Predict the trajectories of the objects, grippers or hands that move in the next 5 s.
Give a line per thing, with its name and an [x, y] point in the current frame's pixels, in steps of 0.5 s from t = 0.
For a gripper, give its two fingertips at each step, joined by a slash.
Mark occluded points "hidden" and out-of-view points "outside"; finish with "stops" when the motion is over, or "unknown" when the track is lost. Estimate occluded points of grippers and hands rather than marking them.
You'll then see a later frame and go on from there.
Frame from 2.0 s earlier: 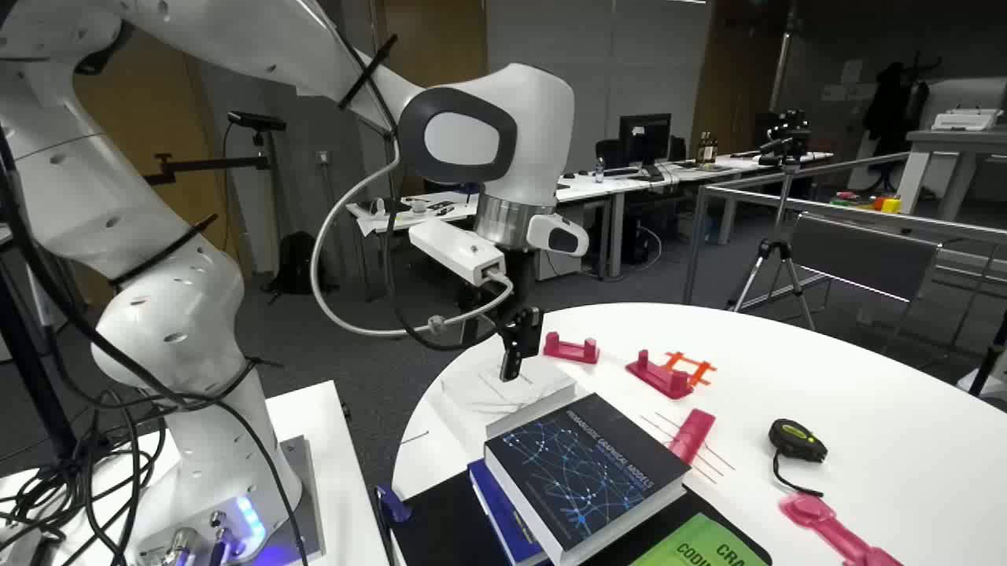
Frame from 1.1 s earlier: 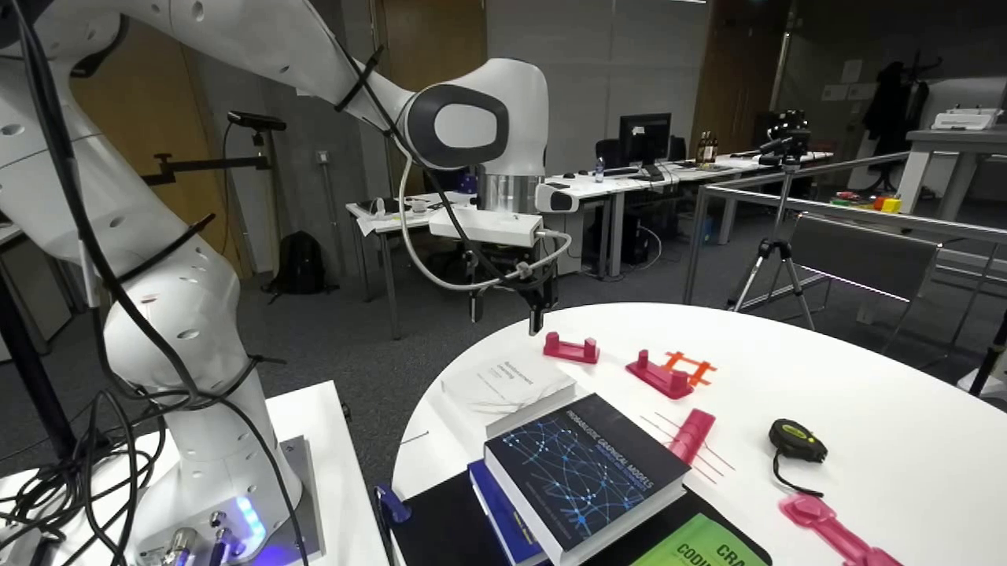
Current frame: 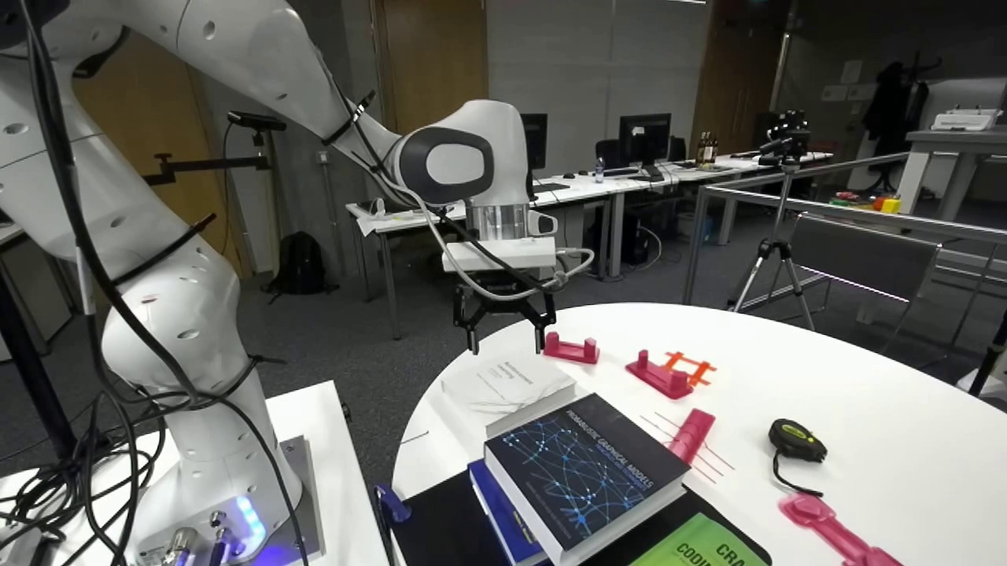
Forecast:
white hardcover book: [507, 390] [507, 390] [507, 390] [507, 390] [507, 390] [507, 390] [507, 390] [506, 389] [501, 384] [494, 378] [490, 375]
gripper: [538, 351]/[481, 354] [544, 338]/[497, 353] [531, 356]/[496, 376] [529, 356]/[496, 377] [542, 368]/[506, 391] [535, 393]/[501, 414] [558, 401]/[525, 422] [552, 406]/[520, 425] [547, 404]/[515, 422] [539, 397]/[508, 414] [535, 393]/[505, 411]

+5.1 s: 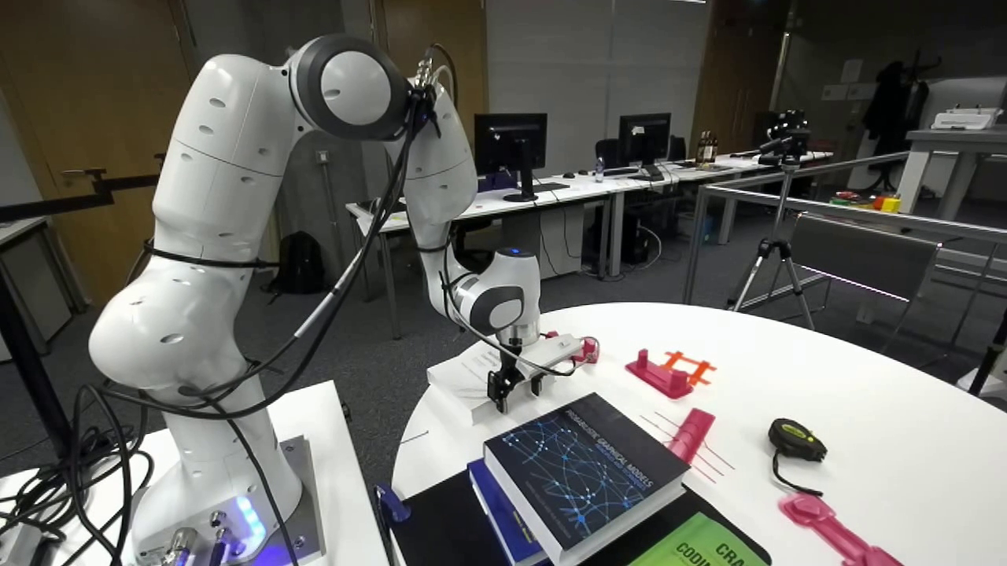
white hardcover book: [489, 374] [478, 368] [473, 364] stops
gripper: [534, 392]/[504, 410] [523, 382]/[495, 400] [517, 378]/[490, 395] [512, 375]/[484, 391] [509, 374]/[481, 389] [509, 374]/[481, 389] [509, 373]/[480, 388] [522, 366]/[493, 381] [543, 346]/[509, 360] [525, 295]/[485, 303] [480, 273]/[444, 277]

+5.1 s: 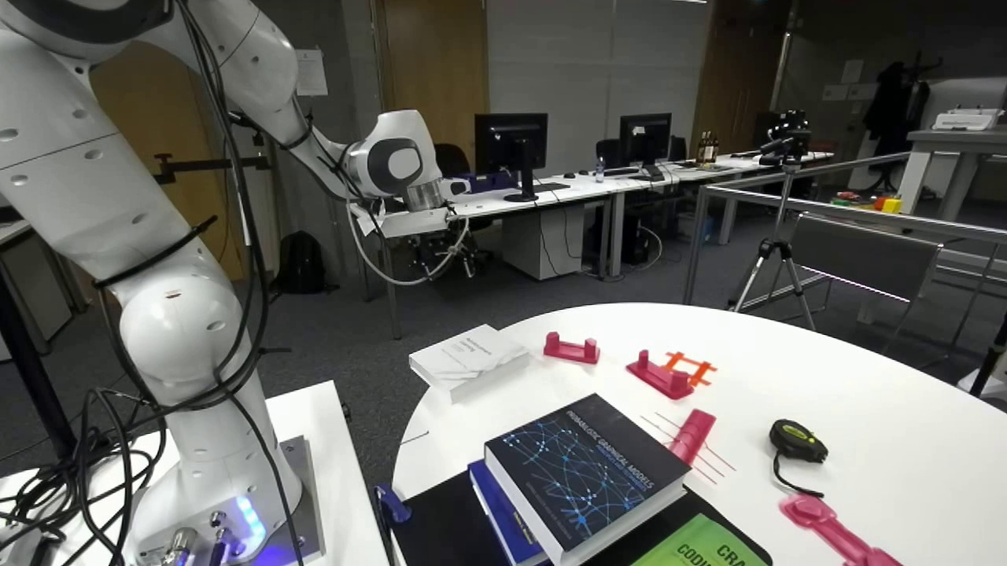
gripper: [471, 273]/[436, 277] [451, 272]/[419, 274] [452, 273]/[419, 274] [452, 273]/[419, 274] [452, 272]/[420, 273] [437, 269]/[410, 271] [426, 265]/[406, 273] [434, 281]/[418, 293] [441, 306]/[425, 316] [444, 318]/[430, 330] [444, 329]/[431, 344]

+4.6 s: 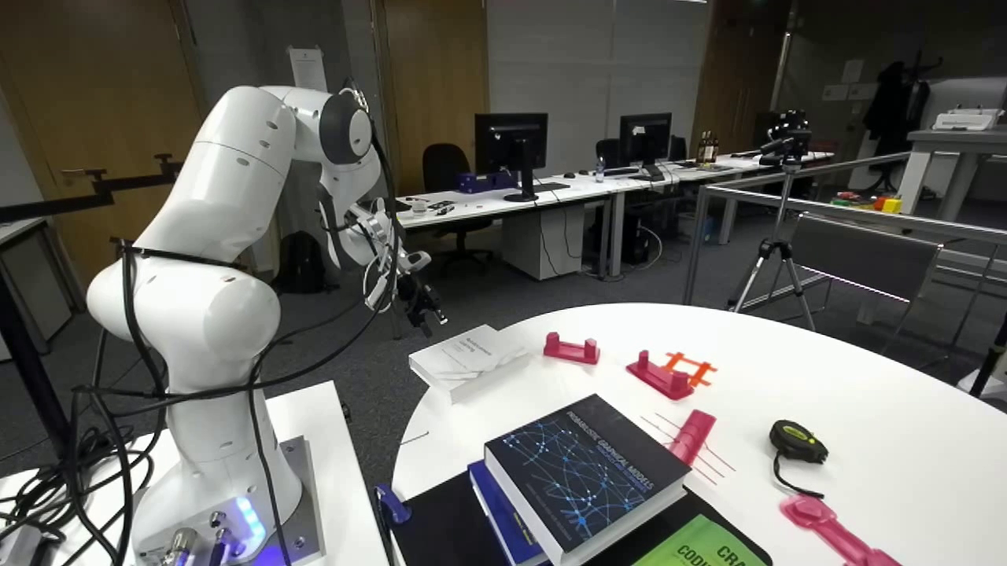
gripper: [444, 321]/[430, 333] [444, 331]/[432, 346] [448, 331]/[438, 349] [447, 330]/[438, 349] [447, 330]/[437, 350] [447, 333]/[438, 352] [444, 333]/[436, 355] [442, 334]/[437, 357] [450, 335]/[446, 359] [456, 337]/[453, 361] [455, 346]/[453, 360]

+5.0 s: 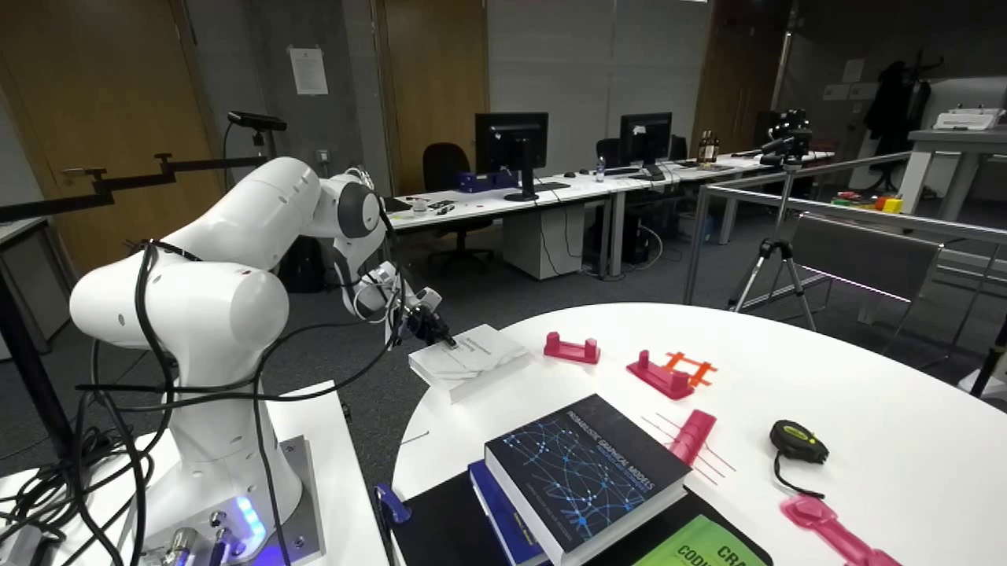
white hardcover book: [469, 360] [466, 359] [462, 350] [459, 342] [460, 338] [464, 339] [468, 340] [471, 344] [474, 352] stops
gripper: [455, 346]/[453, 360] [453, 345]/[452, 357] [445, 335]/[444, 348] [443, 320]/[442, 333] [442, 315]/[442, 328] [440, 305]/[440, 320] [445, 306]/[446, 323] [456, 326]/[456, 342] stops

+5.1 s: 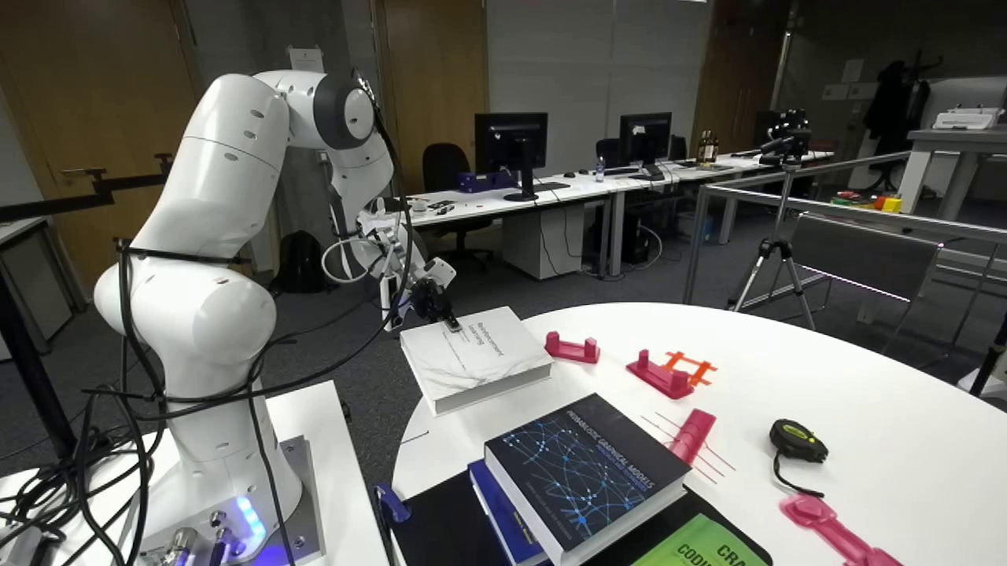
white hardcover book: [475, 357] [474, 375] [479, 369] [497, 348] [522, 338] [545, 351] [557, 394] [565, 416] stops
gripper: [458, 330]/[457, 346] [457, 347]/[456, 361] [462, 342]/[460, 356] [478, 319]/[478, 333] [498, 307]/[499, 324] [520, 321]/[520, 340] [533, 361]/[530, 379] [542, 379]/[538, 397] [547, 389]/[542, 407] [549, 385]/[542, 416] [551, 364]/[541, 403]

